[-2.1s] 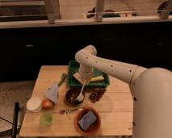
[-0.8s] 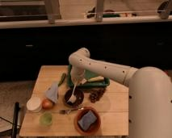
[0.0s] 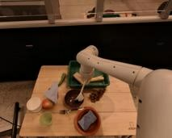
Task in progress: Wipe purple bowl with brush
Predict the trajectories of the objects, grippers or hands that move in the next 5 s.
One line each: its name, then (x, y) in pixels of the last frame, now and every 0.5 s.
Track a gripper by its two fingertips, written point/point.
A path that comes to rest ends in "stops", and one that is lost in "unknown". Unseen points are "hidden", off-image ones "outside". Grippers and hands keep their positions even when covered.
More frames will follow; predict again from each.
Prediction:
white dish brush: (82, 92) (78, 87) (75, 90) (77, 91) (81, 88) (81, 88) (77, 90) (79, 93) stops
dark purple bowl: (74, 99) (76, 98) (76, 98) (76, 98) (77, 98) stops
robot's right gripper: (86, 84)/(85, 84) (82, 80)/(81, 79) (77, 84)/(76, 83) (82, 86)/(81, 86) (88, 82)/(87, 82) (84, 80)/(83, 80) (79, 83)/(78, 83) (82, 86)/(81, 86) stops

